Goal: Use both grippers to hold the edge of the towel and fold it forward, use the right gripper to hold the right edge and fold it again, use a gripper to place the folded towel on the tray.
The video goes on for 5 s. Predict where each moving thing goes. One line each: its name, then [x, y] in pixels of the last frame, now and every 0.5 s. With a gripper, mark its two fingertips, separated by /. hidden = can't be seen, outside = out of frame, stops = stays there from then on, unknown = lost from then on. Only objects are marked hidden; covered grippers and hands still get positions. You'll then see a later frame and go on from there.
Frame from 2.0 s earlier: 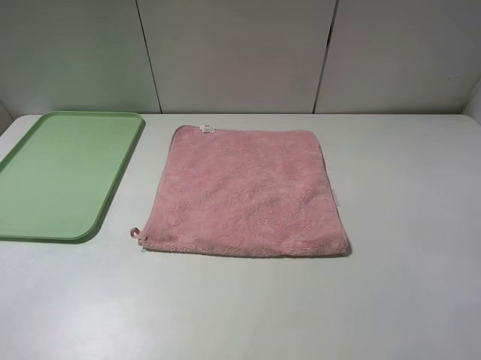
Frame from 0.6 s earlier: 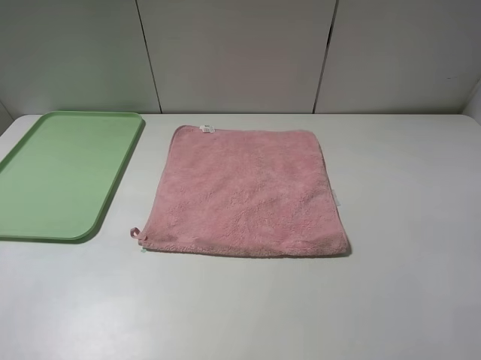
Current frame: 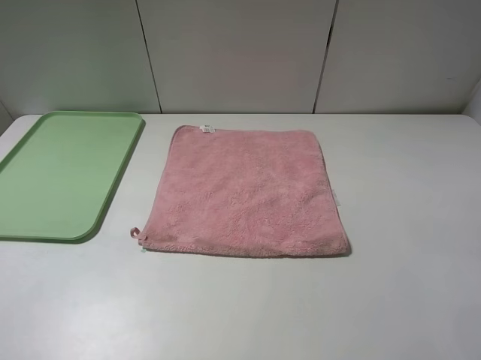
left gripper: outside outside outside outside outside [65, 139]/[32, 229] [82, 144]/[51, 231] [113, 165]/[86, 245] [137, 171]/[121, 246] [129, 162]/[125, 229] [148, 184]/[143, 247]
right gripper: outside outside outside [435, 212]/[466, 132] [399, 218]/[430, 139] [380, 226]/[404, 151] [368, 226]/[390, 153] [363, 219]/[385, 148] [361, 216]/[383, 146] [357, 210]/[380, 139] [357, 209]/[380, 139]

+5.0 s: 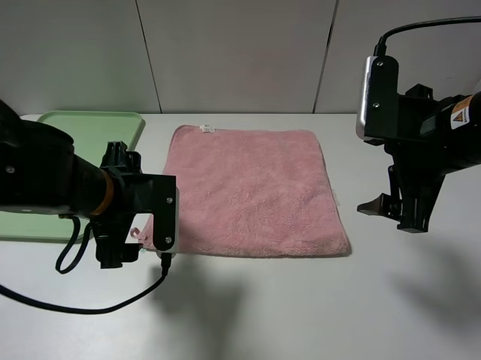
left gripper: [147, 182]/[143, 245] [161, 202]/[147, 263] [172, 197]/[159, 256] [175, 196]/[162, 252] [166, 214]/[160, 244] [160, 229]/[158, 239] stops
right gripper: [357, 209]/[380, 139] [357, 209]/[380, 139] [357, 209]/[380, 139] [357, 208]/[380, 139] [356, 208]/[379, 138] [356, 208]/[379, 138] [354, 212]/[375, 144] [348, 227]/[363, 164] [343, 241]/[351, 183] [337, 254]/[340, 198] [332, 267]/[330, 211]

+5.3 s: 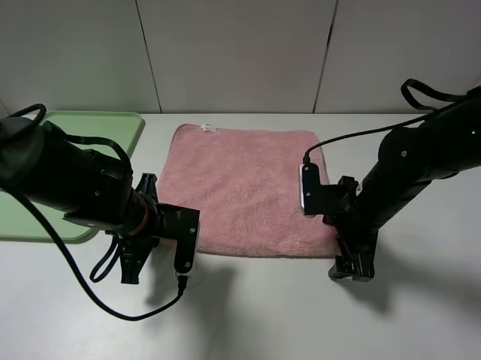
pink towel: [246, 192] [246, 194] [246, 194] [246, 195] [246, 195] [245, 194] [246, 191] [250, 191] [252, 194] [254, 196] [255, 200]
left gripper: [160, 232]/[159, 239] [161, 232]/[159, 239] [161, 232]/[160, 239] [163, 232]/[161, 239] [163, 232]/[162, 239] [161, 231]/[160, 239] [156, 222]/[154, 229] [149, 204]/[149, 211] [145, 202]/[144, 210] [140, 201]/[139, 209] [136, 199]/[136, 206]
right gripper: [328, 274]/[324, 220] [327, 273]/[323, 226] [325, 265]/[322, 232] [322, 252]/[322, 238] [321, 246]/[321, 239] [322, 242]/[323, 236] [327, 241]/[329, 235] [332, 244]/[335, 237] [340, 238]/[343, 230] [347, 232]/[352, 224] [353, 234]/[358, 226]

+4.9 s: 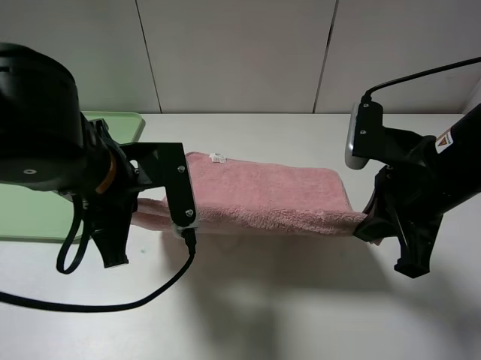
pink towel: [256, 200] [254, 201] [250, 198] [245, 191] [252, 193] [258, 196] [256, 197] [254, 194] [255, 193] [257, 191] [260, 188]
left gripper: [138, 201]/[137, 209] [129, 189]/[129, 196] [124, 177]/[125, 183] [125, 164]/[127, 171] [145, 156]/[147, 163] [159, 154]/[161, 160] [162, 150]/[163, 156] [161, 147]/[162, 153] [162, 146]/[163, 151] [164, 144]/[166, 150] [167, 143]/[168, 149]
right gripper: [353, 234]/[358, 226] [353, 234]/[358, 226] [351, 218]/[355, 211] [345, 186]/[350, 179] [349, 184]/[354, 178] [352, 184]/[356, 178] [345, 184]/[349, 178] [339, 179]/[343, 173] [339, 177]/[343, 171] [343, 172]/[347, 166] [345, 166]/[349, 160]

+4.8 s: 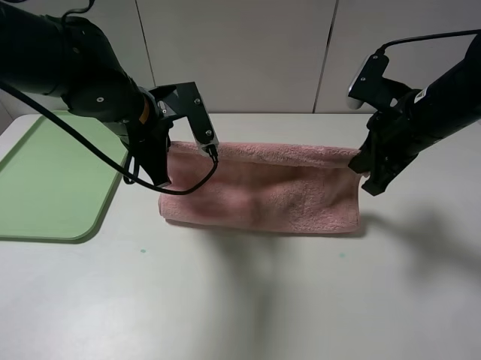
pink towel: [261, 187] [259, 189] [258, 193] [257, 196] stops
left gripper: [168, 142]/[169, 148] [165, 145]/[167, 151] [167, 148]/[169, 154] [168, 149]/[172, 160] [166, 146]/[177, 170] [165, 146]/[180, 171] [164, 147]/[184, 172] [165, 147]/[189, 169] stops
right gripper: [348, 166]/[352, 160] [342, 166]/[346, 160] [340, 172]/[343, 166] [336, 177]/[343, 167] [329, 181]/[344, 163] [328, 188]/[345, 166] [328, 190]/[345, 168] [328, 190]/[345, 168] [327, 189]/[344, 166] stops

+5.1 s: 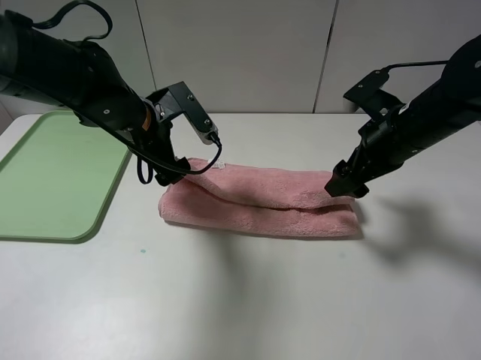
left gripper: [166, 147]/[190, 168] [152, 131]/[176, 155] [101, 92]/[134, 123] [56, 108]/[89, 131] [29, 121]/[62, 138] stops
right gripper: [325, 187]/[343, 164] [325, 187]/[343, 164] [325, 187]/[343, 164] [324, 187]/[342, 163] [324, 186]/[342, 163] [327, 187]/[344, 165] [329, 195]/[344, 179] [324, 201]/[336, 191] [317, 191]/[325, 184] [309, 182]/[314, 177] [305, 158]/[308, 153]

